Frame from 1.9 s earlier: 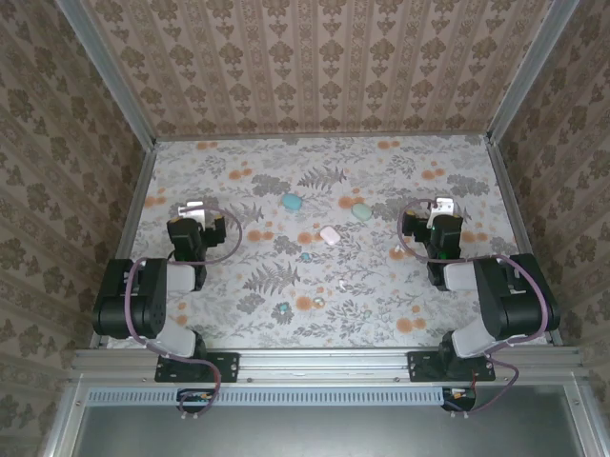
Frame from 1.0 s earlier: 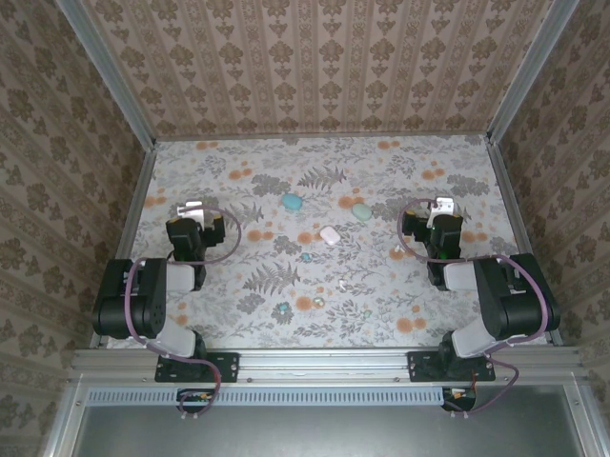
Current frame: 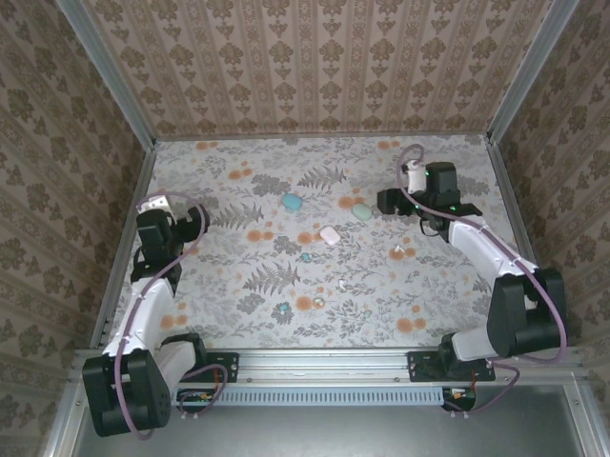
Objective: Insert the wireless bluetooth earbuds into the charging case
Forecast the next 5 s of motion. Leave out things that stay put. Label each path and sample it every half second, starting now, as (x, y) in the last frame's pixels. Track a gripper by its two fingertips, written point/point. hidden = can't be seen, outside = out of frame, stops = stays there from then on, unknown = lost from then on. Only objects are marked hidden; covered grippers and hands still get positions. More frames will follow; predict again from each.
white charging case: (330, 235) (330, 235) hidden hidden hidden hidden hidden hidden hidden (343, 250) (343, 253)
robot's left gripper: (165, 221)/(196, 209) (200, 228)/(226, 217) (199, 234)/(226, 222) (199, 237)/(226, 226) stops
robot's right gripper: (380, 197)/(404, 194) (345, 233)/(359, 222) (329, 242)/(343, 228) (323, 244)/(337, 231) (325, 245)/(339, 234) (327, 242)/(339, 234) (342, 255)/(357, 249) (330, 259)/(350, 257) (321, 255)/(342, 250) (324, 234)/(342, 228) (329, 247)/(346, 242)

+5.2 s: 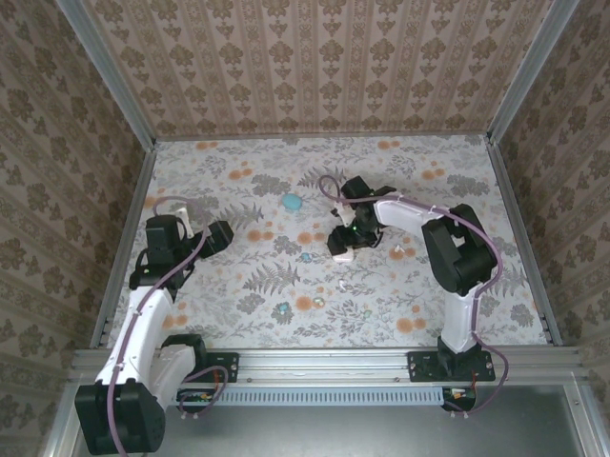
white charging case: (343, 254) hidden hidden hidden hidden (330, 227) (330, 222) (328, 218) (323, 217) (318, 215) (313, 207)
robot's left gripper: (199, 240)/(226, 228) (200, 239)/(228, 227) (201, 239)/(229, 227) (204, 238)/(231, 228) (230, 233)/(251, 225) (305, 214)/(320, 216) (327, 224)/(335, 227) (329, 223)/(334, 224) (330, 225)/(334, 226) (315, 219)/(318, 222) (309, 208)/(312, 213)
robot's right gripper: (334, 252)/(351, 248) (340, 264)/(359, 258) (338, 263)/(353, 248) (339, 265)/(349, 253) (338, 256)/(345, 245) (330, 234)/(336, 220) (328, 230)/(335, 215) (329, 228)/(336, 214) (330, 231)/(337, 216) (350, 207)/(365, 193) (340, 195)/(347, 194)

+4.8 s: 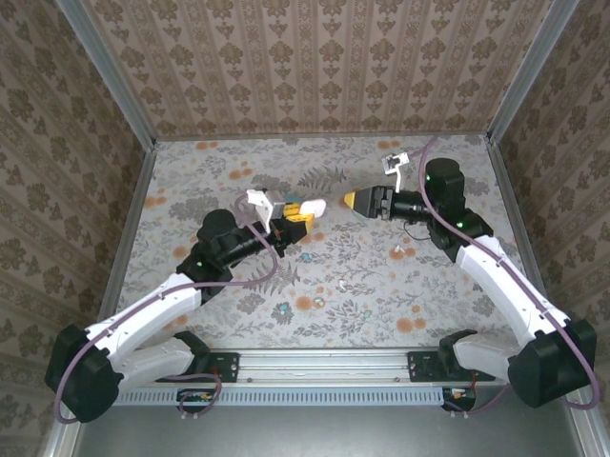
white charging case: (313, 208) (315, 204) (315, 202) (315, 200) (307, 199) (303, 200) stops
robot's right gripper: (346, 198)/(354, 197) (327, 202)/(332, 200) (322, 203)/(328, 201) (322, 189)/(330, 188) (401, 195)/(417, 203) (396, 233)/(412, 240) (388, 243)/(403, 248) (384, 250)/(400, 253) (388, 247)/(404, 250) (382, 254)/(398, 257) (390, 247)/(405, 248)

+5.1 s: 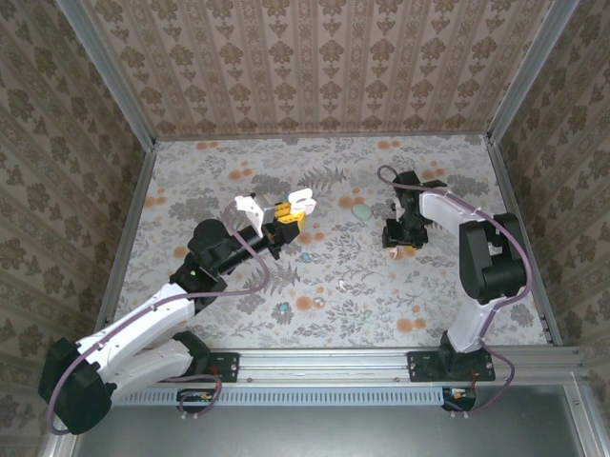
white charging case: (302, 202) (301, 202) (301, 202) (303, 202) (311, 203) (320, 204) stops
robot's left gripper: (299, 209)/(303, 213) (299, 209)/(303, 214) (299, 209)/(303, 214) (301, 210)/(305, 214) (312, 213)/(316, 217) (319, 211)/(322, 215) stops
robot's right gripper: (389, 247)/(404, 248) (388, 250)/(401, 250) (390, 251)/(401, 251) (390, 248)/(398, 248) (370, 200)/(379, 199) (339, 189)/(347, 186) (329, 195)/(337, 191) (325, 198)/(333, 195) (323, 201)/(332, 196) (321, 203)/(332, 197) (324, 201)/(338, 196)

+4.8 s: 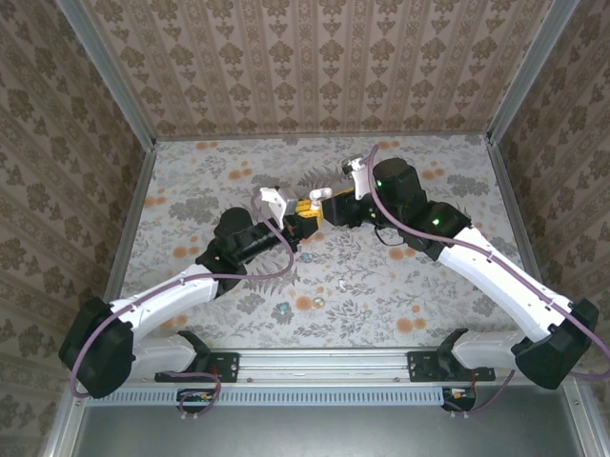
white charging case: (321, 201) (321, 201) (320, 200) (303, 203) (285, 206) (282, 207) (282, 208) (281, 208) (291, 209) (302, 210) (314, 209)
first white earbud: hidden hidden (324, 199) (308, 203) (291, 206) (288, 207) (287, 208) (287, 208) (296, 209) (308, 210) (320, 208)
robot's left gripper: (319, 207)/(323, 211) (319, 207)/(323, 211) (318, 206)/(322, 210) (302, 208)/(306, 212) (282, 214)/(287, 218) (280, 215)/(285, 219) (280, 216)/(284, 220) (280, 216)/(284, 220) (281, 216)/(285, 220) (294, 219)/(298, 223) (314, 214)/(318, 218)
robot's right gripper: (322, 204)/(335, 198) (334, 194)/(343, 192) (327, 199)/(335, 197) (357, 197)/(370, 197) (346, 264)/(363, 264) (339, 278)/(354, 276) (339, 282)/(351, 279) (340, 282)/(350, 280) (340, 282)/(349, 280) (341, 243)/(350, 242) (333, 189)/(341, 189)

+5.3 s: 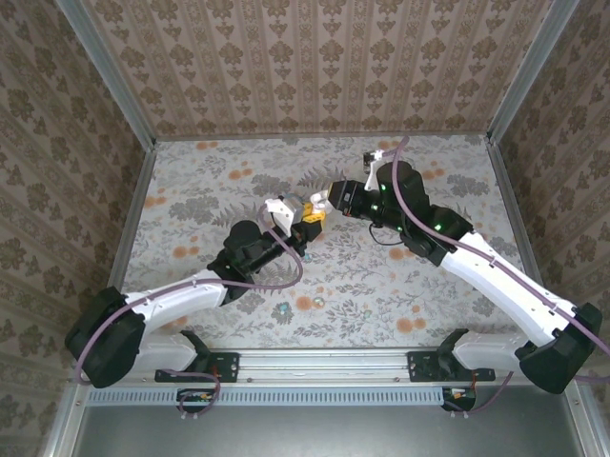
white charging case: (321, 203) (320, 199) (318, 196) (318, 195) (317, 194) (317, 192) (318, 191) (318, 194) (319, 195) (329, 205) (335, 211)
first white earbud: (326, 203) hidden hidden hidden hidden hidden (322, 189) hidden hidden (334, 205) (340, 211)
second white earbud: hidden hidden hidden hidden hidden hidden (315, 193) hidden hidden (326, 207) (331, 213)
robot's left gripper: (320, 209)/(324, 213) (320, 205)/(325, 209) (319, 202)/(323, 206) (318, 202)/(323, 205) (318, 200)/(322, 203) (318, 199)/(322, 202) (317, 198)/(322, 202) (319, 200)/(323, 204) (320, 201)/(324, 205) (329, 215)/(333, 220) (331, 217)/(334, 222)
robot's right gripper: (330, 189)/(337, 191) (323, 185)/(330, 188) (319, 189)/(326, 191) (318, 189)/(325, 191) (315, 191)/(322, 194) (315, 190)/(327, 194) (324, 185)/(331, 186) (315, 192)/(321, 193) (316, 193)/(325, 193) (345, 171)/(359, 174) (326, 193)/(339, 195)

